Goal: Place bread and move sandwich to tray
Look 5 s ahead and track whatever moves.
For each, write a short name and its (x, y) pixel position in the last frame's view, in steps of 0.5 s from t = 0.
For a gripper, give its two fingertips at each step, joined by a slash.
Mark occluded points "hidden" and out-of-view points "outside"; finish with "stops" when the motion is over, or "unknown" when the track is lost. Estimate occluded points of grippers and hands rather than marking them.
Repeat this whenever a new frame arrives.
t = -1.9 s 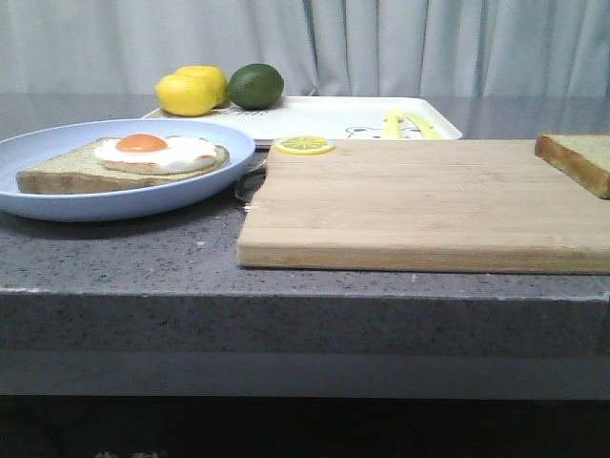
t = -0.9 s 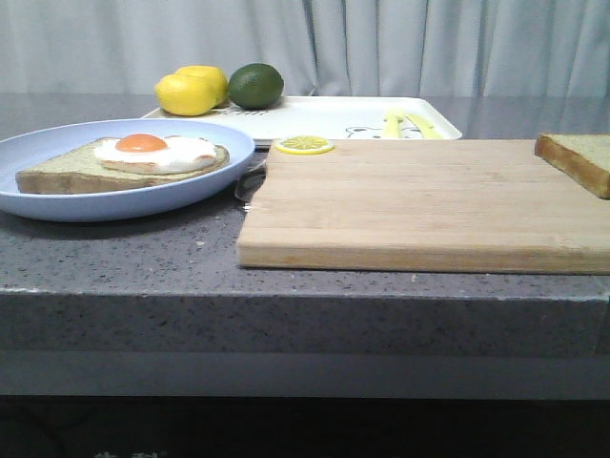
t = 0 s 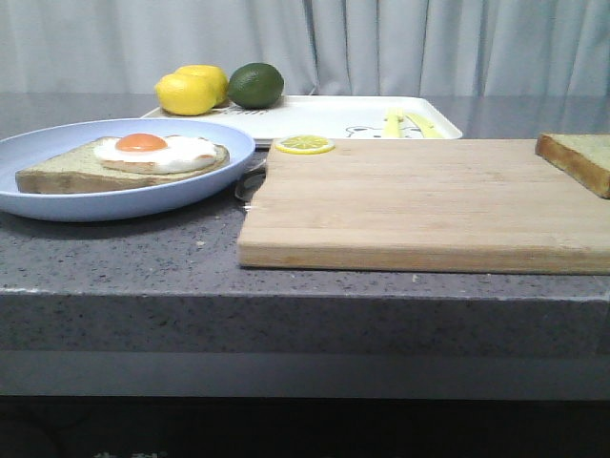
plain bread slice: (585, 161) (585, 161) (585, 161) (585, 161) (585, 161) (582, 162) (570, 125) (559, 69) hidden (105, 102) (111, 122)
robot's right gripper: outside outside outside outside outside outside outside outside outside (173, 36)/(180, 49) (194, 109)/(201, 119)

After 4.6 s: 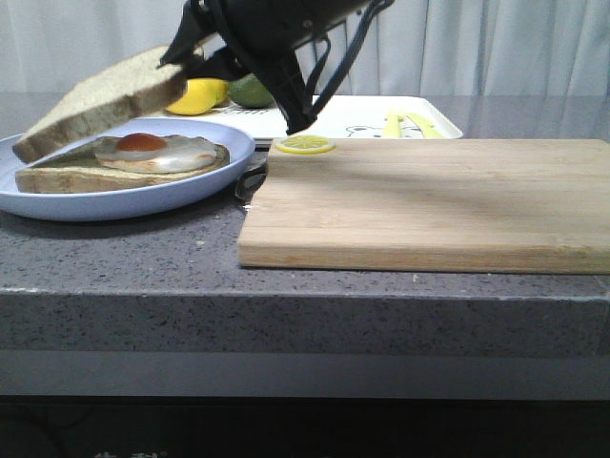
plain bread slice: (105, 102) (113, 127) (115, 126) (115, 127) (115, 127) (115, 127) (115, 127) (115, 127) (115, 127) (111, 127) (115, 121)
robot's left gripper: outside outside outside outside outside outside outside outside outside/(21, 175) outside/(22, 190) (6, 185)/(13, 183)
robot's right gripper: (176, 61)/(182, 72) (199, 115)/(206, 126) (201, 90)/(224, 127) outside outside outside outside outside stops

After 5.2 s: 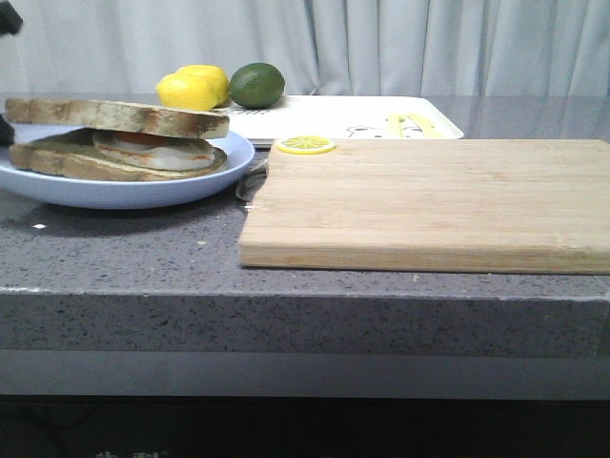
plain bread slice: (118, 117) (123, 28) (188, 12) (255, 55) (272, 69) (283, 79) (286, 81) stops
light blue plate: (116, 164) (125, 76) (181, 51) (250, 89) (268, 102) (280, 110) stops
bread slice with fried egg: (121, 156) (131, 69) (192, 41) (257, 82) (275, 95) (286, 104) stops
robot's left gripper: (3, 162)/(7, 160) (13, 68)/(16, 66) (106, 47)/(108, 45) (178, 96)/(180, 94) (200, 118)/(202, 117) (207, 115)/(224, 101) (187, 87)/(210, 67) (186, 11)/(186, 11) outside outside outside

